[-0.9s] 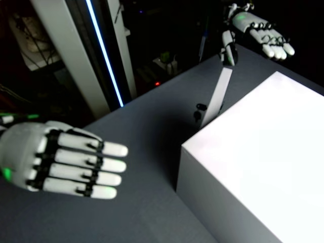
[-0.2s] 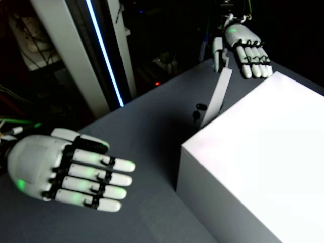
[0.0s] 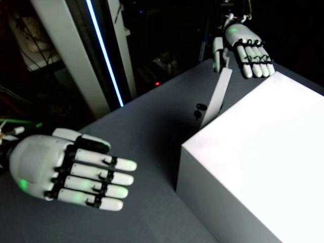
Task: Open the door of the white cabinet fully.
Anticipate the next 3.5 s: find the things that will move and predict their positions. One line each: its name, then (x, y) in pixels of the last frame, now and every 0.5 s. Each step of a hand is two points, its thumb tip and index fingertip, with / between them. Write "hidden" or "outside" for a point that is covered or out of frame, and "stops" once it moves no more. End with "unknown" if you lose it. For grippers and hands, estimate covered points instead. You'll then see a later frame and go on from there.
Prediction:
white cabinet door: (212, 108) (212, 108) (212, 108) (206, 108) (199, 109) (189, 110) (174, 116) (164, 121)
right robot hand: (217, 71)/(249, 77) (211, 77)/(238, 83) (207, 82)/(233, 91) (200, 80)/(224, 92) (195, 79)/(214, 90) (186, 74)/(198, 91) (174, 83)/(182, 97) (162, 91)/(165, 105)

